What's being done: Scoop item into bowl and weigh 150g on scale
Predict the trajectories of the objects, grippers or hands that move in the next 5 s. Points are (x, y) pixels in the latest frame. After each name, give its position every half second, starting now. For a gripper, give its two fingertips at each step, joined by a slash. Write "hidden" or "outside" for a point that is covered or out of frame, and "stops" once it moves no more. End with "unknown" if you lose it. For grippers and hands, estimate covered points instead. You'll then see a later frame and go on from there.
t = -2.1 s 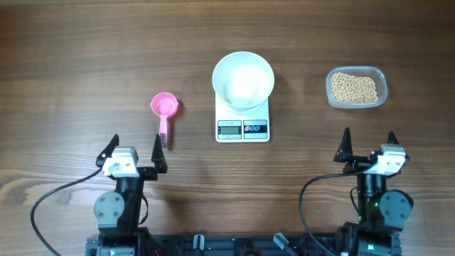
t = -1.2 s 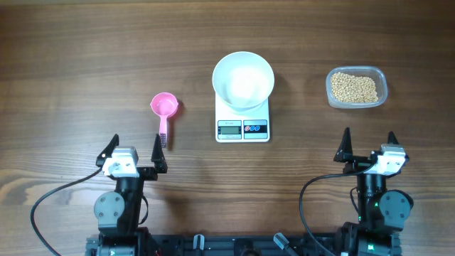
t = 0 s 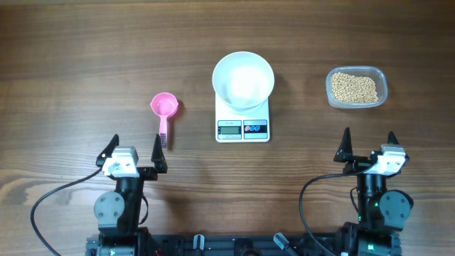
robot's left gripper: (118, 135)/(157, 135) (145, 135)/(173, 138) (146, 131)/(174, 139) (138, 142)/(169, 126) (126, 138)/(154, 117) (137, 133)/(162, 115) (152, 131)/(174, 116) (160, 126)/(175, 117) (164, 126)/(173, 120) (169, 122)/(169, 122) (174, 116)/(174, 116)

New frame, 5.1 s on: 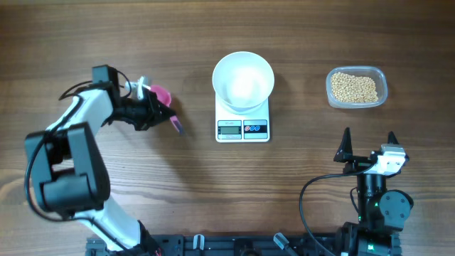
pink measuring scoop: (163, 105) (171, 92) (180, 79) (201, 68) (242, 59) (256, 63) (270, 67) (277, 70) (282, 73) stops
robot's left gripper: (175, 112)/(175, 112) (183, 94)/(183, 94) (194, 94)/(194, 94) (210, 73)/(210, 73) (263, 70)/(263, 70) (281, 69)/(281, 69) (295, 76)/(295, 76) (296, 76)/(296, 76) (306, 83)/(306, 82) stops
robot's right gripper: (347, 129)/(388, 132) (347, 129)/(388, 132) (334, 130)/(350, 132) (345, 117)/(349, 119) (317, 95)/(315, 102) (307, 99)/(301, 106) (307, 95)/(302, 102) (309, 91)/(303, 99) (309, 90)/(305, 97) stops

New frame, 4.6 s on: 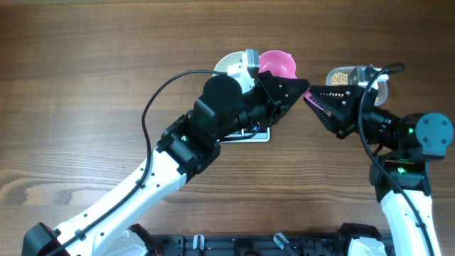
pink measuring scoop: (286, 75) (285, 75) (284, 74) (284, 74) (289, 68) (293, 61) (314, 48) (357, 48) (384, 55) (387, 60) (381, 66)
robot's left gripper: (307, 84)/(307, 84) (307, 83)/(307, 83) (306, 82)/(306, 82) (306, 82)/(306, 82) (306, 82)/(307, 81) (298, 93)/(316, 70) (280, 99)/(308, 86) (221, 119)/(255, 113) (218, 122)/(246, 118) (231, 125)/(232, 125) (237, 128)/(237, 128)
robot's right gripper: (309, 90)/(305, 96) (309, 91)/(305, 96) (308, 92)/(306, 96) (308, 93)/(306, 95) (307, 94)/(307, 94) (310, 89)/(310, 89) (333, 71)/(333, 71) (358, 68)/(358, 68) (395, 63)/(395, 63) (388, 75)/(388, 75) (385, 77)/(385, 77)

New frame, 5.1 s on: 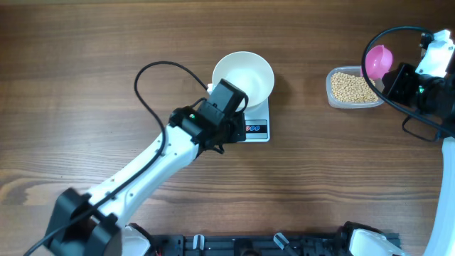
robot's left gripper: (237, 130)/(237, 130) (246, 134)/(246, 134) (247, 127)/(248, 127) stops

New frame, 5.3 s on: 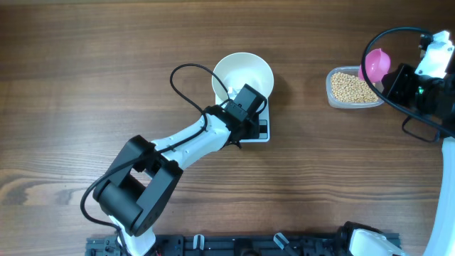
pink measuring scoop: (378, 70) (377, 72) (377, 73) (374, 76) (369, 75) (368, 76) (368, 73) (368, 74) (373, 65) (379, 55) (381, 52)
robot's left gripper: (247, 128)/(247, 128) (247, 128)/(247, 128) (244, 129)/(244, 129) (227, 123)/(227, 123) (142, 123)/(173, 108) (131, 125)/(165, 105) stops
robot's right gripper: (384, 79)/(385, 79) (384, 81)/(384, 81) (383, 82)/(384, 82) (380, 86)/(380, 86) (377, 84)/(377, 85) (376, 86)/(376, 86) (377, 83)/(377, 83) (377, 83)/(377, 83) (379, 82)/(379, 82) (390, 57)/(391, 57) (391, 58)/(391, 58)

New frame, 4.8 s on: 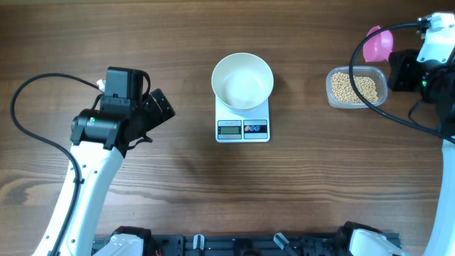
pink measuring scoop: (382, 49) (379, 57) (378, 58) (377, 59) (375, 65) stops
robot's left gripper: (131, 125)/(165, 105) (131, 125)/(165, 105) (136, 115)/(168, 96) (180, 103)/(189, 97) (227, 110)/(227, 110) (247, 128)/(247, 128) (247, 129)/(247, 129) (250, 125)/(250, 125) (249, 128)/(249, 128) stops
robot's right gripper: (392, 56)/(392, 56) (389, 61)/(390, 61) (387, 61)/(387, 61) (387, 62)/(388, 62) (384, 69)/(385, 69) stops

